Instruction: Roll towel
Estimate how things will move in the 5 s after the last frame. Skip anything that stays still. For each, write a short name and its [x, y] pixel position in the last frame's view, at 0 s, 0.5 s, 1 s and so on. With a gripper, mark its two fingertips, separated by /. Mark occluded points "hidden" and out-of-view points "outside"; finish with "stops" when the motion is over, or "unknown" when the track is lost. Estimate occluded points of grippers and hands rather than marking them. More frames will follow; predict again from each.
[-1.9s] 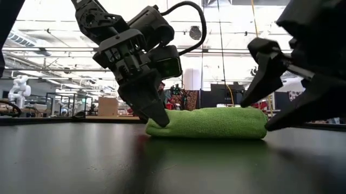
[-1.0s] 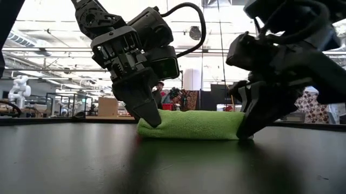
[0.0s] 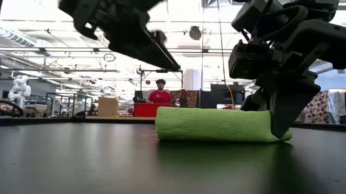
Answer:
green towel: [223, 125] [221, 125] [219, 124] [224, 124] [229, 123] [228, 123] [226, 123] [225, 124] [254, 125] [262, 126] [264, 127]
left gripper: [176, 71]/[180, 67] [160, 103]/[173, 87] [157, 130]/[172, 108] [172, 138]/[179, 120] [183, 135]/[183, 122] [177, 130]/[182, 120] [172, 124]/[181, 117] [171, 112]/[177, 109] [175, 108]/[173, 116] [181, 104]/[196, 99] [188, 126]/[209, 102]
right gripper: [278, 137]/[265, 126] [276, 136]/[263, 125] [271, 132]/[260, 122] [272, 128]/[260, 119] [278, 123]/[260, 113] [285, 116]/[256, 100] [287, 117]/[255, 95] [281, 144]/[273, 119] [331, 147]/[315, 123] [344, 149]/[327, 124] [345, 149]/[328, 124]

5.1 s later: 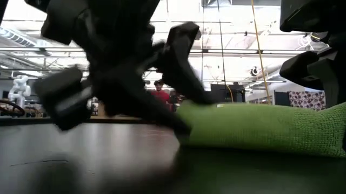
green towel: [265, 128] [268, 125] [270, 122] [263, 119] [255, 121] [241, 122] [238, 125] [242, 123] [243, 117] [239, 117] [230, 130]
left gripper: [189, 131]/[211, 104] [191, 132]/[206, 112] [193, 133]/[202, 119] [186, 129]/[196, 119] [189, 120]/[195, 113] [179, 122]/[187, 115] [180, 121]/[188, 115] [194, 105]/[199, 100] [191, 88]/[203, 82] [174, 99]/[203, 83] [169, 143]/[187, 122]
right gripper: [345, 149]/[328, 124] [345, 124]/[327, 103] [345, 99]/[325, 81] [345, 100]/[310, 78] [345, 127]/[296, 97] [310, 121]/[278, 86] [304, 149]/[268, 109] [296, 142]/[295, 121] [298, 140]/[300, 118] [297, 132]/[300, 110] [275, 140]/[276, 120]

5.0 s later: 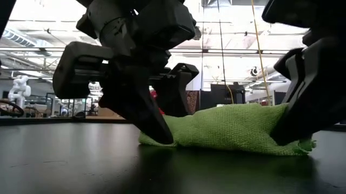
green towel: [230, 130] [222, 126] [215, 122] [206, 124] [196, 122] [196, 122] [208, 121] [223, 119] [208, 120] [186, 120] [180, 119]
left gripper: [169, 143]/[187, 122] [166, 136]/[181, 121] [162, 130]/[175, 119] [163, 127]/[175, 119] [160, 114]/[173, 110] [152, 111]/[175, 100] [160, 122]/[183, 105] [180, 135]/[193, 119] [169, 132]/[182, 120] [149, 125]/[165, 118] [147, 71]/[167, 84]
right gripper: [275, 140]/[276, 120] [288, 136]/[270, 106] [301, 133]/[264, 93] [264, 139]/[249, 109] [244, 139]/[240, 120] [244, 138]/[242, 123] [259, 118]/[251, 110] [279, 87]/[261, 89] [305, 53]/[281, 58] [333, 20]/[305, 24] [341, 43]/[317, 45]

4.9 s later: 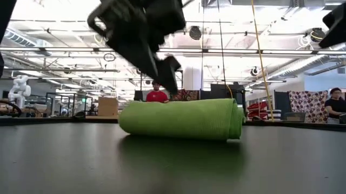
left gripper: [155, 79]/[175, 94] [115, 42]/[135, 43] [82, 41]/[104, 29] [77, 40]/[97, 50] [77, 44]/[94, 58] [80, 48]/[95, 61] [85, 52]/[97, 64] stops
right gripper: [345, 42]/[319, 45] [327, 45]/[306, 46] [311, 51]/[295, 49] [312, 12]/[297, 19] [302, 36]/[287, 41] [293, 49]/[282, 54] [286, 56]/[280, 61] stops

